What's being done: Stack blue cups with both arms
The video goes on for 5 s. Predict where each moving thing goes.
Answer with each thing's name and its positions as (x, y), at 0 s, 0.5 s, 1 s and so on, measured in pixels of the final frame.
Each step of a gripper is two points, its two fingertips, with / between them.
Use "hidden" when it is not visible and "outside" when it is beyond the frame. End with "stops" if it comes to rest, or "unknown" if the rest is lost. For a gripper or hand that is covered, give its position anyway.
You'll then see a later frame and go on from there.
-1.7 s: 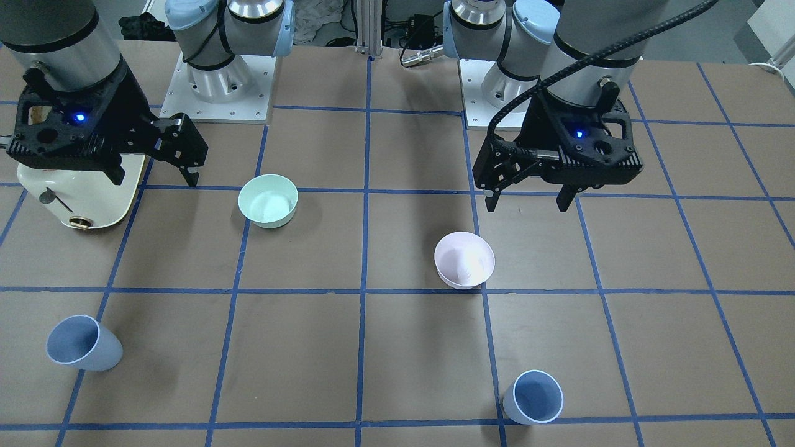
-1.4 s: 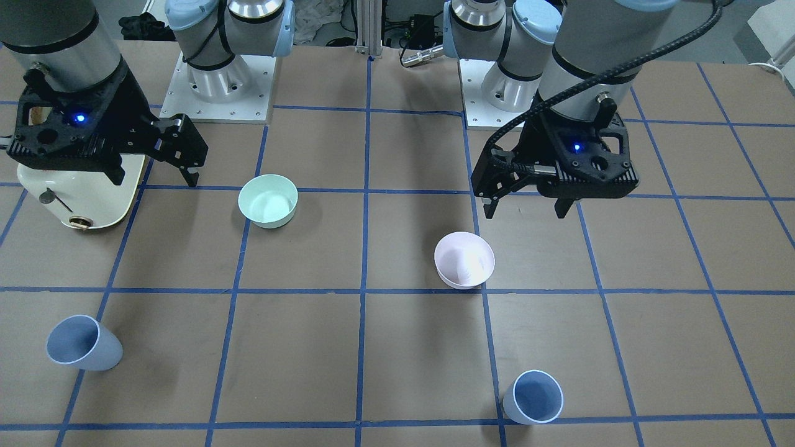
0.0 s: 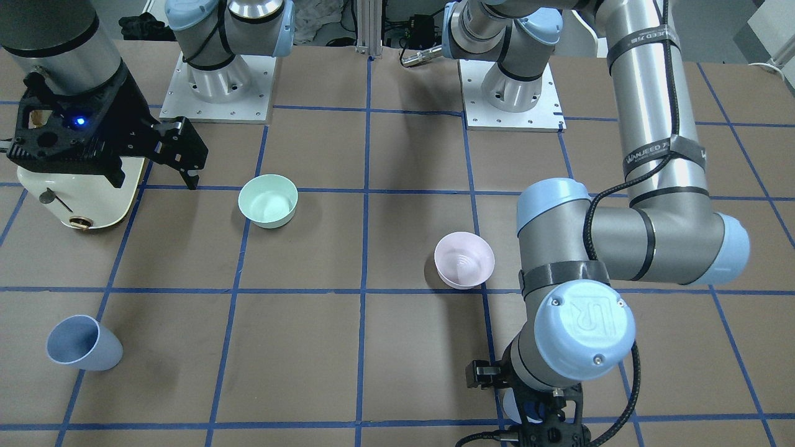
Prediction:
blue cup: (533, 397) hidden hidden (458, 372) (394, 324) (364, 301) stops
robot's left gripper: (541, 380)/(485, 382) (526, 390)/(500, 390) (512, 394)/(509, 394) (427, 358)/(425, 358) (352, 309)/(350, 309) (345, 300)/(338, 301) (384, 276)/(342, 281) (467, 191)/(405, 194) (525, 186)/(463, 186) (549, 178)/(488, 177) (553, 175)/(492, 175)
robot's right gripper: (193, 184)/(125, 182) (193, 185)/(125, 183) (192, 185)/(124, 183) (191, 185)/(123, 183) (189, 186)/(121, 184) (189, 186)/(121, 184) (176, 197)/(109, 194) (105, 251)/(41, 242) (75, 279)/(15, 268) (81, 293)/(24, 283) (73, 315)/(19, 305)

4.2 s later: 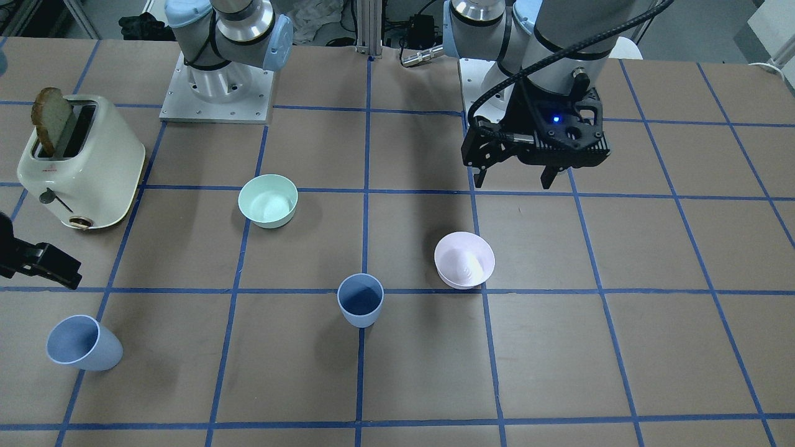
blue cup: (84, 343) (84, 343) (84, 343) (84, 343) (84, 343) (84, 343) (91, 337) (107, 324) (124, 311) (203, 289) (270, 272)
robot's left gripper: (539, 185)/(478, 184) (551, 176)/(490, 176) (554, 174)/(493, 174) stops
robot's right gripper: (75, 283)/(17, 272) (83, 302)/(27, 293) (68, 317)/(14, 309) (61, 326)/(8, 318) (67, 330)/(15, 323) (75, 335)/(28, 328) (71, 337)/(51, 334) (50, 334)/(47, 334) (72, 312)/(69, 311) (181, 285)/(178, 284) (255, 254)/(252, 253)

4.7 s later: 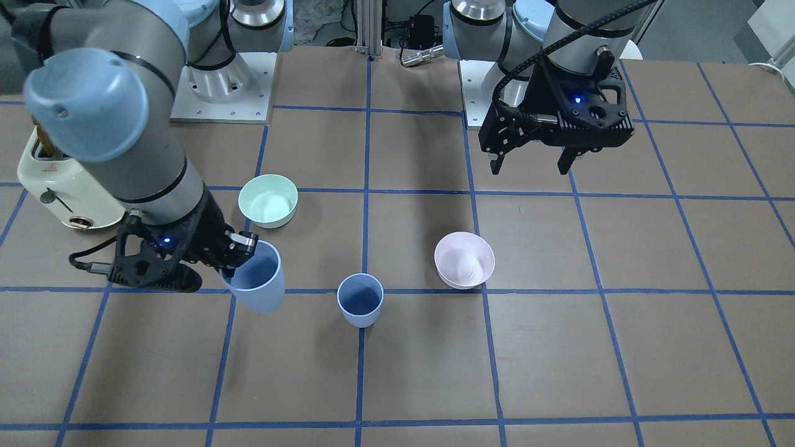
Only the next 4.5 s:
blue cup: (255, 276) (284, 268) (313, 261) (342, 254) (355, 274) (359, 283) (360, 286) stops
robot's right gripper: (227, 270)/(224, 270) (269, 245)/(266, 244) (302, 233)/(299, 232) (319, 241)/(317, 241) (332, 265)/(329, 264) (336, 271)/(333, 271) (338, 275)/(334, 274) (350, 281)/(310, 278) (264, 265)/(200, 264) (207, 169)/(139, 171)

